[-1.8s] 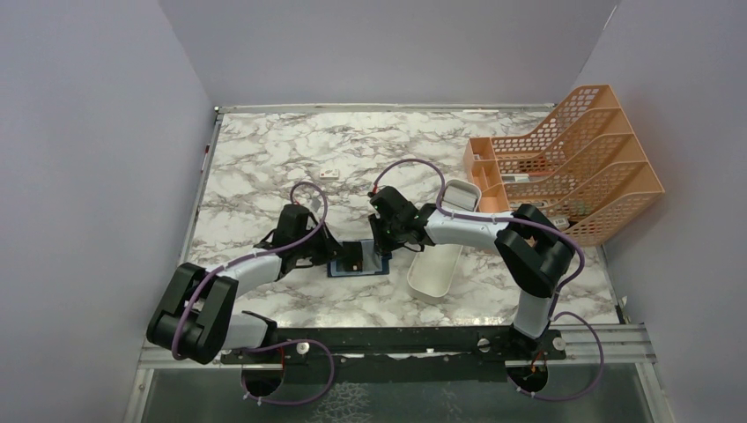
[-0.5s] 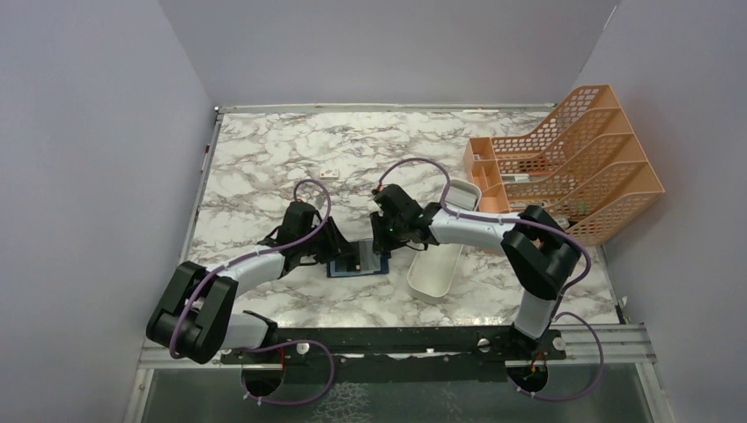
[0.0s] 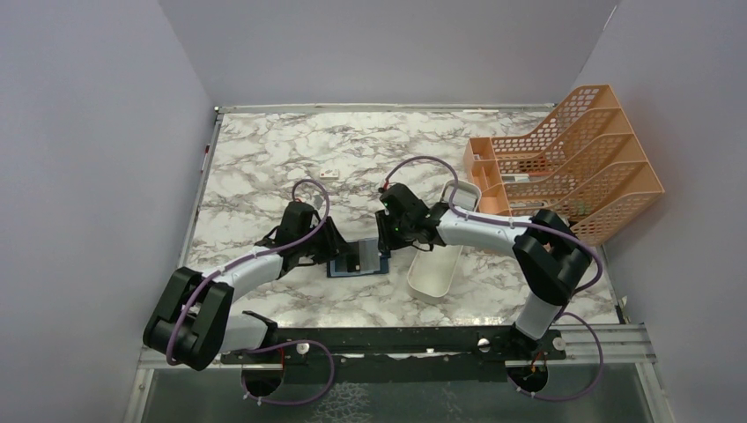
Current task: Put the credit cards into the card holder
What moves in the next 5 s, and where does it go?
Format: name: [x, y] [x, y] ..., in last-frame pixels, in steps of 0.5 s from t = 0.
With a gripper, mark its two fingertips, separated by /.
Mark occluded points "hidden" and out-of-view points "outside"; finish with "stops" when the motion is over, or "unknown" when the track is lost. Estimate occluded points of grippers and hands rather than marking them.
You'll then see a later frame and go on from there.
black credit card: [348, 257] [349, 257] [357, 257] [364, 257] [369, 257] [371, 257] stops
robot's left gripper: [345, 253]/[352, 249] [349, 253]/[358, 250] [358, 256]/[366, 252] [363, 255]/[371, 252] [349, 250]/[361, 247] [322, 255]/[337, 247] [343, 257]/[350, 252] [347, 249]/[351, 247] stops
robot's right gripper: [380, 247]/[388, 245] [382, 251]/[390, 249] [382, 252]/[389, 250] [382, 251]/[389, 249] [380, 241]/[389, 239] [364, 249]/[368, 248] [365, 254]/[369, 254] [365, 254]/[368, 253] [364, 254]/[368, 253] [361, 255]/[371, 252] [352, 249]/[365, 246]

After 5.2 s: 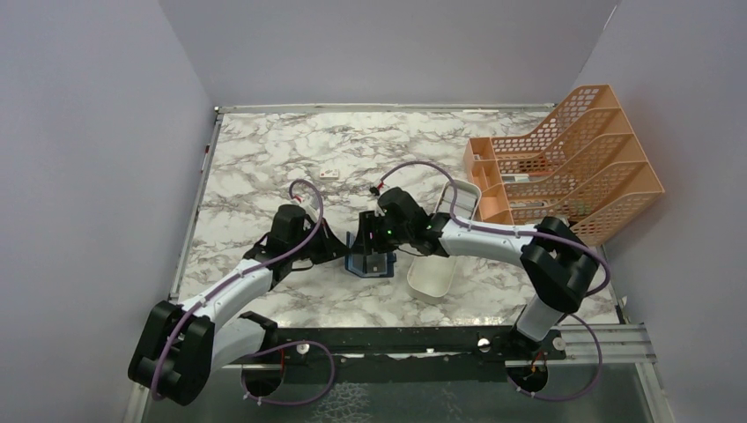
robot's right gripper: [352, 251]/[365, 248] [349, 250]/[363, 248] [351, 253]/[365, 252] [361, 249]/[373, 247] [367, 248]/[377, 246] [366, 248]/[374, 247] [359, 248]/[370, 246] [376, 233]/[391, 229] [399, 224]/[417, 216] [428, 221]/[446, 206] [442, 223]/[457, 206]

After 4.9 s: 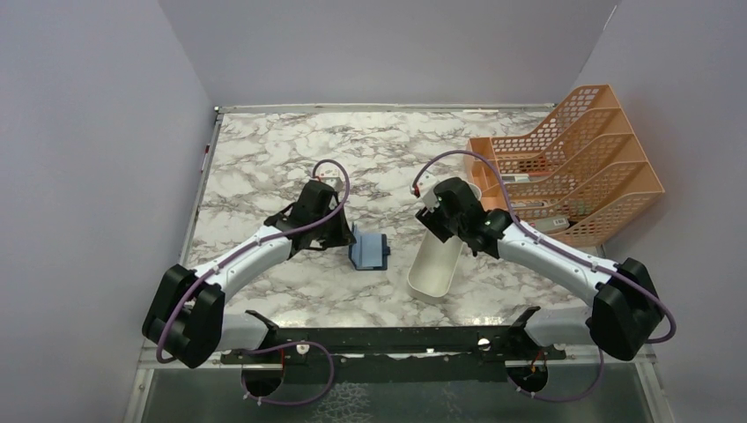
black credit card: hidden hidden hidden hidden hidden [437, 214] [404, 216] [383, 237] [370, 247] stops
robot's left gripper: [355, 240]/[355, 240] [344, 247]/[347, 246] [343, 250]/[350, 248] [341, 253]/[345, 252] [341, 260]/[342, 259] [334, 256]/[343, 252] [331, 239]/[336, 237] [339, 252]/[339, 252] [333, 262]/[333, 262] stops
robot's right gripper: [438, 223]/[454, 206] [450, 224]/[462, 209] [454, 218]/[463, 208] [457, 215]/[457, 215] [456, 216]/[456, 216] [445, 213]/[445, 213] [411, 220]/[411, 220] [385, 242]/[385, 242] [374, 248]/[374, 248] stops

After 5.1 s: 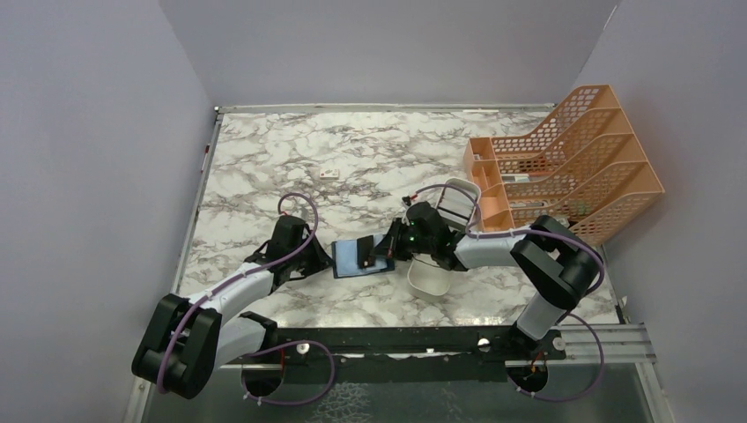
black credit card: [366, 251] [369, 254] [366, 255] [361, 255] [353, 254] [358, 256] [358, 255] [361, 255] [361, 255] [351, 252] [349, 253]
robot's left gripper: [334, 262]/[334, 262] [334, 263]/[334, 263] [334, 263]/[334, 263] [334, 263]/[334, 263] [335, 263]/[335, 263] [335, 260]/[337, 260] [340, 247]/[345, 245] [360, 255]/[366, 254] [357, 263]/[362, 261] [338, 257]/[344, 255] [336, 247]/[343, 244]
robot's right gripper: [372, 253]/[372, 253] [375, 256]/[375, 256] [373, 257]/[373, 257] [368, 255]/[370, 255] [357, 255]/[360, 255] [358, 254]/[371, 251] [378, 236]/[391, 226] [432, 219]/[444, 205] [450, 217]/[460, 202] stops

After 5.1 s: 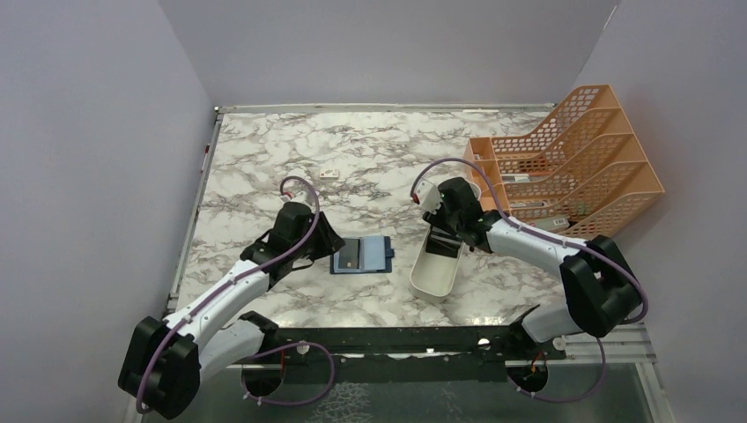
grey card with black stripe: hidden hidden hidden hidden hidden [450, 210] [419, 208] [392, 215] [382, 220] [375, 226] [360, 240]
robot's left gripper: [336, 245]/[343, 242] [335, 243]/[343, 240] [334, 243]/[342, 240] [334, 242]/[342, 239] [335, 243]/[344, 240] [351, 237]/[358, 234] [365, 225]/[371, 223] [369, 221]/[373, 219] [374, 217]/[375, 217] [375, 220]/[375, 220] [357, 237]/[357, 237]
robot's right gripper: [449, 218]/[459, 202] [451, 214]/[460, 201] [455, 209]/[459, 202] [457, 205]/[458, 203] [457, 204]/[457, 204] [459, 199]/[459, 199] [425, 198]/[425, 198] [399, 216]/[399, 216] [394, 219]/[394, 219] [392, 223]/[396, 220] [388, 217]/[396, 217]

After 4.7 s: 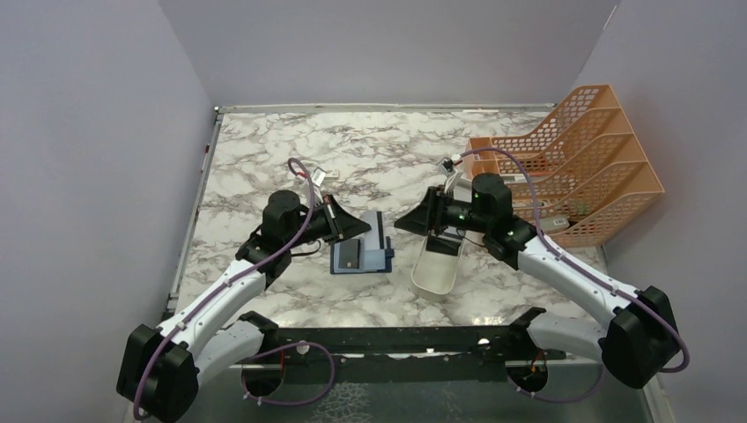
grey card with black stripe: [372, 230] [351, 247] [350, 251] stops
robot's left gripper: [370, 225]/[370, 225] [353, 241]/[353, 241] stops
robot's right gripper: [396, 222]/[403, 220] [383, 235]/[392, 236] [379, 246]/[386, 245] stops

